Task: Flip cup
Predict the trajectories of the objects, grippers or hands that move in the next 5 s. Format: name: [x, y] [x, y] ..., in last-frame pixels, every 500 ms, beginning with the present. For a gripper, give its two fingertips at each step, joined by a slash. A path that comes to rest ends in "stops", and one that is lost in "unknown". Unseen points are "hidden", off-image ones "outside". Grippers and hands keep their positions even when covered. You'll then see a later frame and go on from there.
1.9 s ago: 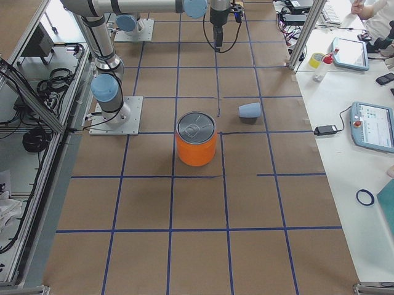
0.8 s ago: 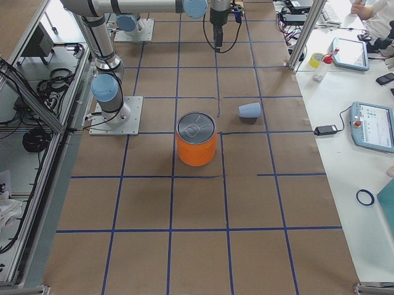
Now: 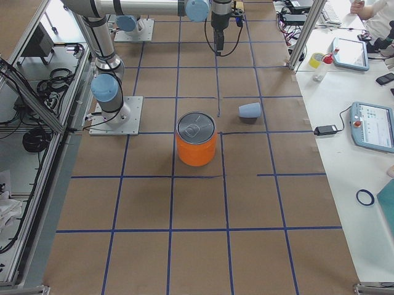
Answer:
light blue cup: [250, 111] [250, 111] [250, 111] [250, 111] [250, 110] [251, 100] [252, 90] [252, 79] [239, 57] [231, 52] [225, 49]
left gripper: [219, 55]/[219, 51] [234, 70]/[234, 65] [249, 85]/[248, 80] [253, 100]/[253, 94] [254, 112]/[254, 106] [256, 103]/[255, 97] [258, 93]/[257, 88] [260, 83]/[257, 78] [246, 56]/[240, 53] [237, 49]/[229, 47] [230, 44]/[221, 44]

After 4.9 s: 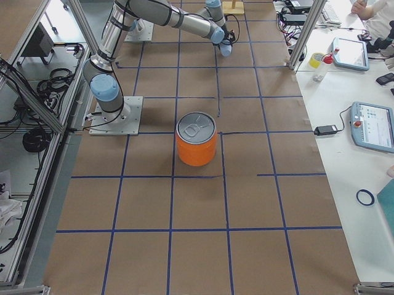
left gripper: [230, 44]/[222, 44] [229, 44]/[220, 44] [228, 44]/[219, 44] [229, 43]/[219, 43] [235, 36]/[226, 36] [240, 53]/[232, 50] [242, 71]/[237, 66] [235, 68]/[232, 63] [228, 66]/[226, 61] [222, 63]/[222, 58] [222, 63]/[222, 59]
right gripper: outside outside outside outside outside outside [224, 42]/[218, 42] [226, 43]/[219, 42] [228, 44]/[221, 43] [229, 43]/[222, 42] [234, 34]/[226, 32]

